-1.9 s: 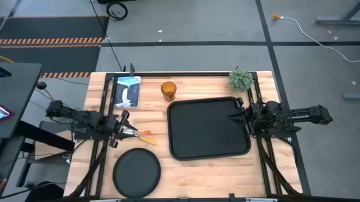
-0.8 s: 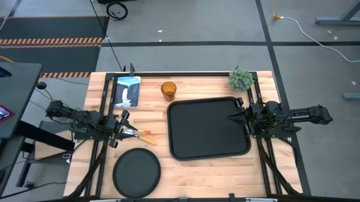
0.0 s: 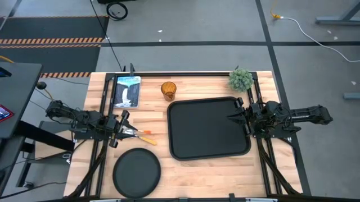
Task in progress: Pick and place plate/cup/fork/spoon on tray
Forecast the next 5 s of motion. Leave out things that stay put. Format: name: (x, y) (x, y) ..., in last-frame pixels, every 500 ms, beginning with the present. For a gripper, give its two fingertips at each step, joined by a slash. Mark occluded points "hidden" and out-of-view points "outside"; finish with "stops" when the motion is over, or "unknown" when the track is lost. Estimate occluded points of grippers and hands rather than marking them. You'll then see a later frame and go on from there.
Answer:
left gripper: (136, 136)/(138, 130) (136, 136)/(138, 130) (136, 135)/(138, 130) (137, 128)/(139, 123) (137, 123)/(138, 118) (135, 127)/(137, 122) (131, 131)/(134, 125) (135, 117)/(135, 112) (137, 106)/(135, 102) (138, 104)/(135, 99) (138, 101)/(135, 97)
right gripper: (227, 117)/(227, 118) (227, 117)/(227, 118) (227, 116)/(227, 117) (229, 105)/(229, 107) (222, 95)/(222, 97) (202, 87)/(201, 90) (183, 86)/(182, 88) (177, 84)/(176, 86) (173, 83)/(172, 86) (172, 83)/(171, 87) (171, 84)/(170, 88)

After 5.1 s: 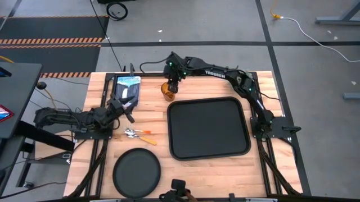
amber cup: (169, 91) (169, 91) (169, 91) (170, 91) (172, 86) (179, 92) (191, 102) (212, 106) (222, 105) (230, 104) (230, 103)
right gripper: (170, 84)/(169, 89) (171, 85)/(170, 90) (171, 85)/(170, 90) (172, 85)/(171, 88) (174, 81)/(173, 84) (182, 86)/(181, 88) (195, 95)/(194, 98) (216, 99)/(214, 102) (225, 99)/(224, 101) (232, 98)/(231, 101) (231, 97)/(230, 101)

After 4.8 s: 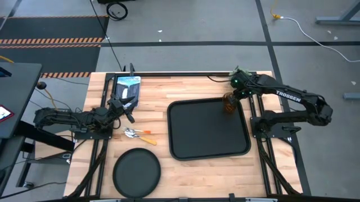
left gripper: (138, 100)/(135, 96) (138, 100)/(135, 96) (138, 100)/(135, 96) (140, 109)/(138, 105) (142, 118)/(140, 114) (142, 125)/(141, 120) (141, 130)/(139, 126) (136, 141)/(135, 136) (129, 149)/(129, 144) (127, 152)/(127, 148) (128, 153)/(127, 150)
right gripper: (231, 98)/(230, 100) (230, 97)/(229, 101) (231, 95)/(230, 101) (217, 98)/(217, 104) (204, 101)/(204, 107) (193, 105)/(192, 111) (187, 112)/(186, 119) (185, 122)/(185, 128) (186, 128)/(186, 134) stops

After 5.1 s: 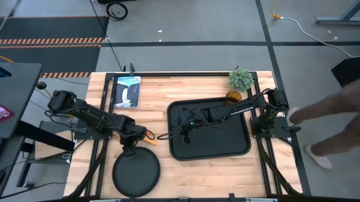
round black plate: (136, 172) (136, 172) (148, 161) (160, 150) (172, 142) (182, 139) (192, 137) (196, 136) stops
left gripper: (128, 153)/(127, 150) (128, 152)/(127, 150) (141, 142)/(140, 140) (154, 131)/(154, 130) (167, 123)/(166, 121) (176, 121)/(175, 119) (185, 119)/(184, 116) (181, 119)/(181, 115) (170, 120)/(169, 115) (158, 121)/(158, 115) (147, 122)/(147, 115)
right gripper: (185, 130)/(186, 136) (185, 130)/(186, 136) (192, 120)/(192, 126) (199, 110)/(199, 116) (205, 102)/(205, 108) (208, 99)/(208, 105) (211, 95)/(211, 102) (210, 103)/(210, 109) (205, 117)/(206, 123) (201, 132)/(202, 137) (200, 137)/(201, 142)

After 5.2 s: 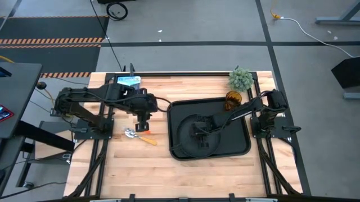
round black plate: (199, 136) (215, 134) stops
fork with orange handle: (136, 131) (136, 131) (136, 131) (136, 131) (136, 131) (136, 131) (136, 131) (136, 131) (136, 131) (136, 131) (142, 126)
left gripper: (143, 123)/(143, 115) (145, 123)/(145, 115) (149, 124)/(149, 116) (146, 129)/(146, 121) (141, 133)/(142, 124) (139, 132)/(139, 123) (138, 133)/(138, 126) (137, 134)/(137, 128) (136, 133)/(137, 129) (136, 132)/(136, 130) (141, 127)/(142, 125)
right gripper: (200, 136)/(201, 142) (212, 135)/(213, 141) (208, 128)/(209, 133) (203, 119)/(203, 125) stops

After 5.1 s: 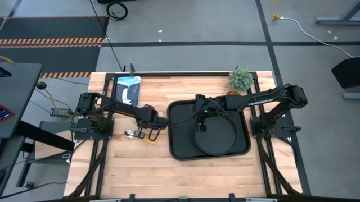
fork with orange handle: (143, 125) (163, 124) (182, 128) (185, 134) (188, 135) stops
left gripper: (142, 126)/(143, 124) (162, 125)/(164, 124) (181, 128)/(182, 128) (185, 133)/(186, 132) (187, 133)/(189, 132) (185, 133)/(188, 131) (181, 132)/(185, 127) (182, 132)/(186, 125) (185, 132)/(188, 125) (187, 133)/(191, 126) (188, 133)/(192, 127)
right gripper: (201, 118)/(201, 125) (201, 112)/(201, 118) (199, 105)/(199, 112) stops

